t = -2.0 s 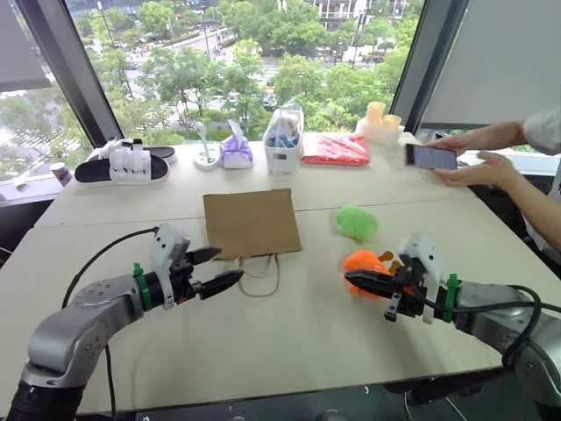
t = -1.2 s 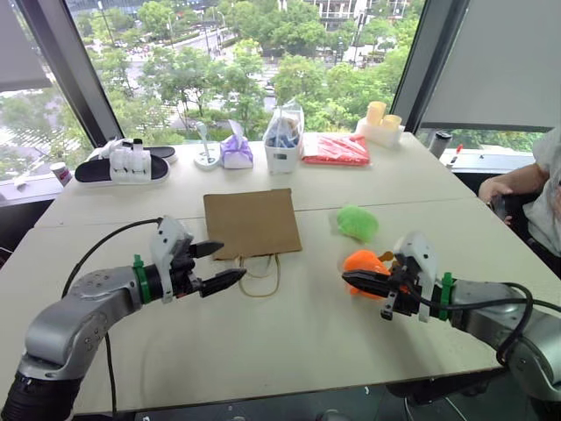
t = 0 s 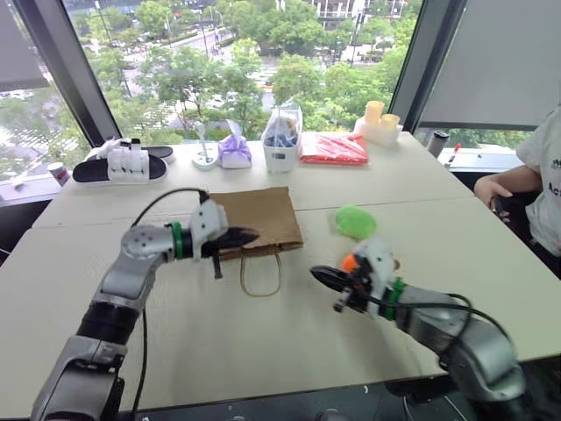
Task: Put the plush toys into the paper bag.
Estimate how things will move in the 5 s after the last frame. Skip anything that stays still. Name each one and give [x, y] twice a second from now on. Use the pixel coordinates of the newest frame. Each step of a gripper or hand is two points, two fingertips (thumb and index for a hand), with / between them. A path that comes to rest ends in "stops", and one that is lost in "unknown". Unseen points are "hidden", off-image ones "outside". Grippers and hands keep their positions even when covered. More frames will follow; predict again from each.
brown paper bag: [253, 224] [255, 227] [253, 227] [258, 230] [262, 234] [263, 234] [262, 234] [260, 232] [261, 233] stops
orange plush toy: [367, 272] [367, 272] [368, 272] [368, 272] [369, 272] [372, 261] [340, 243] [269, 246] [262, 246] [255, 246] [253, 246]
left gripper: [259, 233]/[259, 236] [267, 193]/[268, 196] [268, 167]/[269, 170] [268, 175]/[270, 177] [269, 182]/[270, 185] [269, 183]/[270, 186] [269, 180]/[269, 183] [273, 174]/[274, 177] [272, 178]/[273, 181] [270, 182]/[271, 184] [272, 183]/[272, 186]
right gripper: [310, 270]/[314, 268] [266, 247]/[271, 243] [276, 254]/[287, 247] [310, 269]/[329, 257] [345, 284]/[371, 267] [356, 274]/[377, 262] [330, 247]/[341, 239] [266, 249]/[278, 239] [296, 238]/[315, 225] [326, 228]/[352, 211] [339, 225]/[355, 213]

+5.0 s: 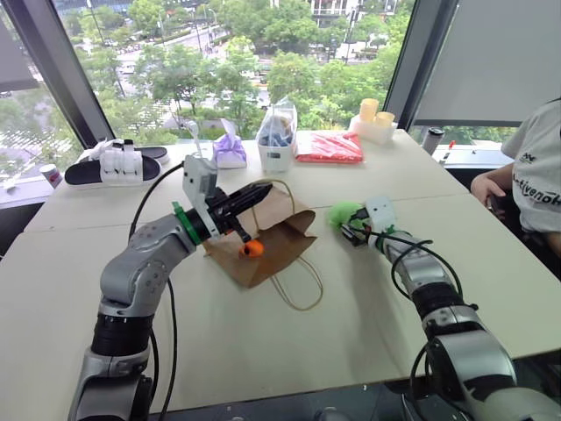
brown paper bag: [259, 237] [261, 236] [262, 235] [263, 233] [264, 232] [263, 233] [262, 233] [285, 217] [297, 216] [299, 227] [302, 226]
orange plush toy: [253, 246] [253, 246] [253, 246] [256, 246] [258, 245] [256, 245] [256, 245] [280, 225] hidden hidden hidden
green plush toy: [348, 218] [335, 230] [319, 247] [299, 238] [280, 229] [277, 231] [276, 231] [295, 213] hidden hidden hidden
black smartphone: [495, 205] [498, 207] [502, 209] [503, 209] [504, 209] [501, 209] [501, 209] [506, 210] [506, 210] [504, 209] hidden
left gripper: [272, 183]/[273, 186] [272, 181]/[273, 184] [272, 179]/[273, 182] [272, 180]/[273, 183] [273, 182]/[274, 184] [274, 182]/[275, 185] [272, 180]/[273, 183] [266, 154]/[267, 157] [266, 152]/[267, 155] [265, 184]/[275, 192] [226, 189]/[247, 207]
right gripper: [340, 225]/[354, 213] [331, 238]/[343, 230] [320, 254]/[332, 248] [297, 242]/[316, 232] [278, 235]/[304, 221] [307, 282]/[330, 268] [311, 269]/[317, 265] [344, 199]/[347, 196] [341, 187]/[345, 185] [336, 203]/[350, 198] [376, 130]/[406, 132]
hand on the left: [505, 194]/[487, 208] [506, 195]/[489, 209] [509, 197]/[493, 211] [511, 198]/[494, 211] [512, 198]/[495, 211] [508, 197]/[491, 210] [508, 197]/[492, 211] [515, 200]/[497, 212] [514, 199]/[497, 211] [512, 198]/[494, 210] outside

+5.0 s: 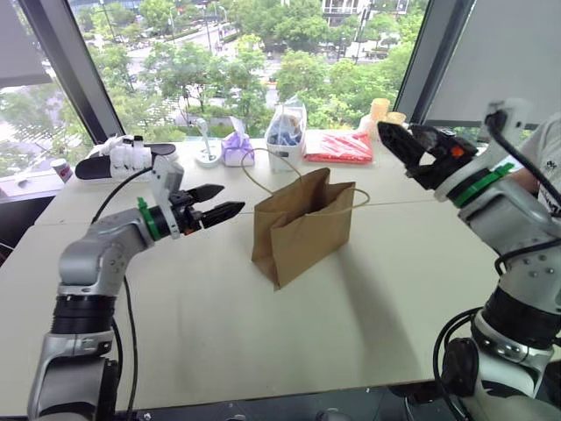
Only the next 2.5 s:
brown paper bag: [302, 226] [294, 227] [298, 228] [302, 229] [318, 224] [331, 233]
black smartphone: hidden [493, 204] [497, 207] [501, 209] stops
left gripper: [224, 187]/[245, 203] [254, 227]/[269, 251] [267, 230]/[280, 245] [280, 232]/[290, 239] [295, 222]/[301, 225] [300, 226]/[305, 229]
right gripper: [378, 123]/[409, 125] [345, 230]/[365, 229] [338, 232]/[350, 231] [331, 234]/[336, 233] [403, 231]/[407, 229] [424, 227]/[428, 226]
hand on the left: outside [501, 194]/[485, 206] [504, 196]/[488, 208] [508, 198]/[491, 210] [494, 197]/[489, 206] [495, 203]/[492, 209]

